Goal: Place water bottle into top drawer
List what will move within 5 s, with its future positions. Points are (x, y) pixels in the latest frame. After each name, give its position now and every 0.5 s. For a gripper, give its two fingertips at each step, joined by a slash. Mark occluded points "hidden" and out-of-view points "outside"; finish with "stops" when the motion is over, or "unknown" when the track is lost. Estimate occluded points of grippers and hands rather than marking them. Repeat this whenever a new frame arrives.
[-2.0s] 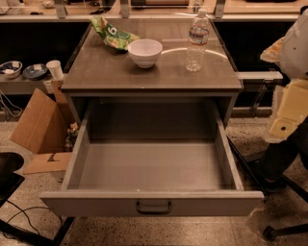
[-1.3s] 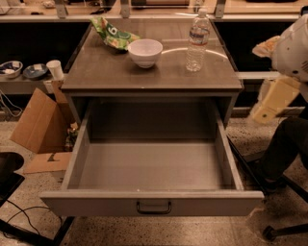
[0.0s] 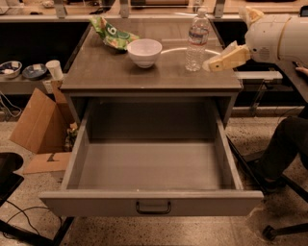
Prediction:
robot gripper: (205, 66)/(241, 11) (196, 66)/(235, 20) (190, 63)/(230, 26) (186, 59)/(227, 29) (181, 54)/(224, 33) (179, 46)/(213, 29) (185, 38)/(203, 29) (188, 38)/(203, 30) (187, 37)/(201, 30) (189, 44)/(204, 36) (190, 46)/(205, 37)

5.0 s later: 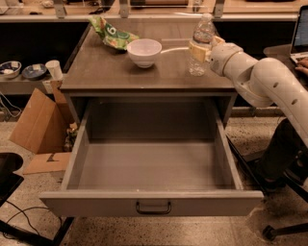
clear plastic water bottle: (202, 46) (204, 52) (212, 58) (204, 65) (195, 73) (168, 86) (146, 102) (131, 119) (128, 123) (128, 127) (130, 135)
robot gripper: (190, 46)/(205, 37) (191, 53)/(207, 42) (198, 61)/(217, 47) (190, 69)/(209, 53) (182, 77)/(201, 59) (156, 91)/(171, 75) (135, 106)/(147, 90) (121, 122)/(133, 107) (117, 126)/(129, 111) (118, 131)/(129, 116) (120, 139)/(130, 123)

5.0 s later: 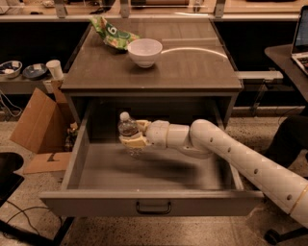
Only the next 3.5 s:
robot gripper: (120, 139)/(130, 123) (117, 141)/(128, 126) (117, 141)/(128, 126) (117, 142)/(130, 123) (117, 152)/(132, 117) (116, 161)/(134, 112) (116, 164)/(132, 109) (118, 162)/(129, 106)

